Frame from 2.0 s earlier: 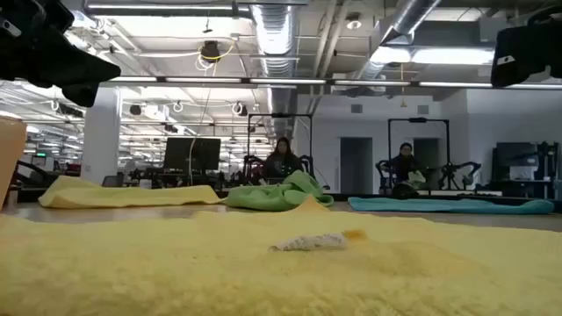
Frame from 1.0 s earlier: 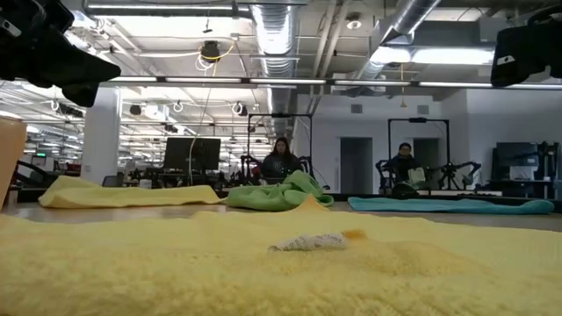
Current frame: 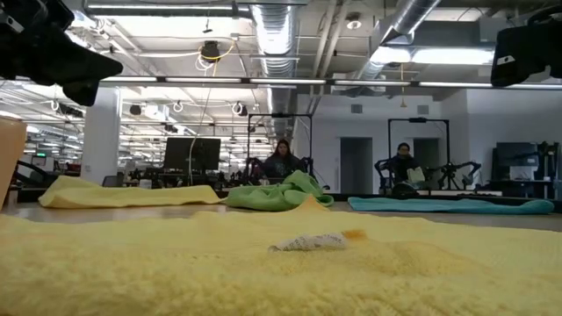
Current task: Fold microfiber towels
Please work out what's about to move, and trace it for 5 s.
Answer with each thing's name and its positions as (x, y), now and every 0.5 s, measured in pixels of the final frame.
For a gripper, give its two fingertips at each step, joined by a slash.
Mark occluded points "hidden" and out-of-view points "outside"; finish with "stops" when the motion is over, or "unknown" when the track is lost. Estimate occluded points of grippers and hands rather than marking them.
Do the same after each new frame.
robot's left gripper: (122, 68)/(122, 68) (128, 34)/(128, 34) outside outside outside outside (182, 28)/(182, 28) (221, 88)/(221, 88) (254, 130)/(253, 128) (262, 183)/(257, 181) (277, 177)/(272, 176)
robot's right gripper: (504, 36)/(499, 38) (504, 36)/(499, 38) (504, 36)/(499, 38) (501, 37)/(496, 39) (500, 27)/(495, 32) (465, 4)/(464, 5) outside outside outside stops

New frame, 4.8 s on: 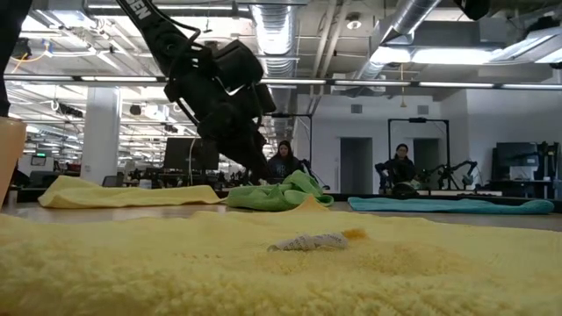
green microfiber towel: (280, 194) (280, 194) (280, 194) (281, 194) (278, 191) (275, 158) (274, 132) (266, 117) (259, 119) (243, 127) (219, 133)
robot's left gripper: (275, 178)/(271, 177) (278, 176)/(273, 175) (282, 187)/(277, 187) (282, 202)/(277, 201) (272, 176)/(272, 175) (270, 77)/(270, 77) (271, 37)/(271, 37) outside outside outside (186, 5)/(186, 5)
robot's right gripper: outside outside outside outside outside (412, 1)/(412, 3) (365, 34)/(368, 40) (346, 38)/(348, 48) (303, 51)/(304, 58) (289, 41)/(290, 47) (301, 35)/(301, 41)

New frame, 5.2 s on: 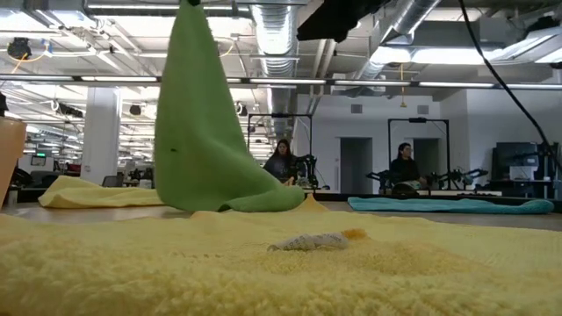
green microfiber towel: (210, 135) (239, 126) (253, 125) (255, 123) (254, 120) (253, 114) (254, 106) (254, 100) (225, 106) (241, 110) (241, 108)
robot's left gripper: (199, 6)/(199, 6) outside outside (258, 2)/(258, 2) outside outside outside outside outside outside outside
robot's right gripper: (299, 32)/(298, 38) (287, 37)/(285, 41) (269, 33)/(266, 38) (268, 25)/(261, 31) (277, 41)/(269, 48) (275, 48)/(270, 53) (274, 51)/(270, 55) (289, 68)/(283, 73) (288, 69)/(283, 73) (262, 36)/(260, 40) (258, 21)/(256, 27)

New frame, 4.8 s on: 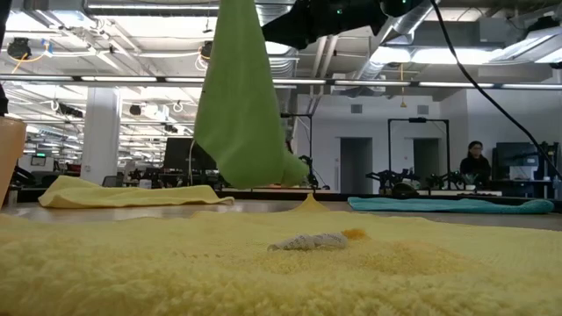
green microfiber towel: (243, 109) (237, 107) (252, 104) (247, 96) (250, 87) (257, 84) (262, 84) (260, 85) (257, 96) (260, 107) (284, 115)
robot's left gripper: outside outside outside outside outside outside outside outside outside outside (216, 33)/(216, 33)
robot's right gripper: (260, 30)/(258, 36) (258, 3)/(253, 10) (261, 13)/(256, 21) (272, 36)/(265, 43) (266, 53)/(260, 59) (272, 74)/(267, 79) (294, 96)/(289, 101) (306, 104)/(301, 109) (312, 106)/(311, 106) (326, 78)/(325, 79) (346, 74)/(346, 75)

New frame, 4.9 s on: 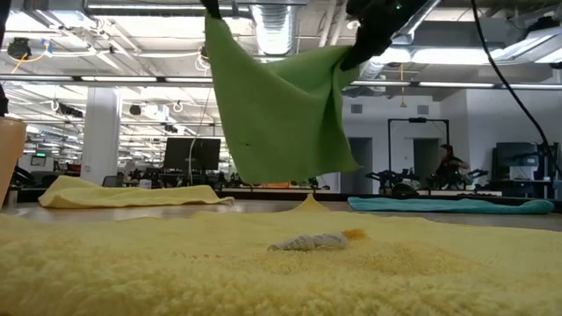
green microfiber towel: (282, 112) (290, 126) (296, 137) (297, 139) (298, 140) (298, 137) (300, 136) (299, 134) (304, 142) (309, 150) (317, 162)
robot's left gripper: (218, 21)/(218, 21) (221, 58)/(221, 58) (218, 78)/(218, 78) (193, 89)/(193, 89) (189, 90)/(189, 90) (191, 94)/(191, 94) (220, 96)/(220, 96) (226, 79)/(226, 79) (205, 91)/(205, 91) (179, 114)/(179, 114) (173, 139)/(173, 139)
robot's right gripper: (343, 70)/(343, 70) (353, 82)/(353, 82) (361, 93)/(361, 93) (394, 95)/(394, 95) (390, 97)/(389, 97) (369, 81)/(368, 80) (367, 82)/(367, 81) (381, 91)/(380, 91) (406, 114)/(406, 114) (426, 108)/(425, 109) (452, 139)/(452, 139)

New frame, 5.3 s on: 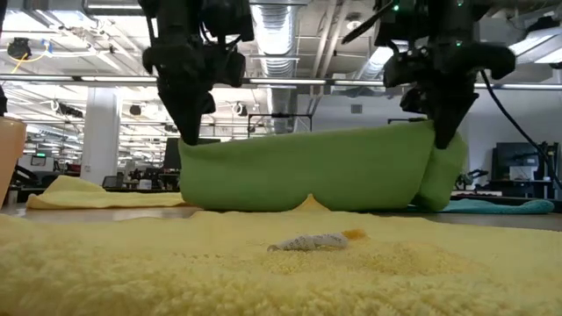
green microfiber towel: (324, 170) (326, 176) (324, 176) (309, 188) (314, 197) (314, 199) (314, 199) (314, 199) (314, 199) (309, 196) (305, 185)
robot's left gripper: (192, 149)/(192, 149) (217, 151)/(217, 151) (231, 147)/(231, 147) (228, 146)/(231, 148) (227, 145)/(229, 147) (214, 169)/(207, 169) (225, 183)/(217, 188) (213, 190)/(205, 199) (214, 208)/(206, 217) (213, 194)/(213, 194) (242, 148)/(242, 148)
robot's right gripper: (440, 148)/(440, 148) (422, 151)/(422, 151) (415, 150)/(414, 151) (414, 151)/(411, 151) (412, 150)/(410, 151) (401, 137)/(400, 140) (401, 137)/(400, 140) (401, 137)/(400, 140) (399, 136)/(399, 140) (410, 137)/(409, 141) (417, 135)/(415, 139)

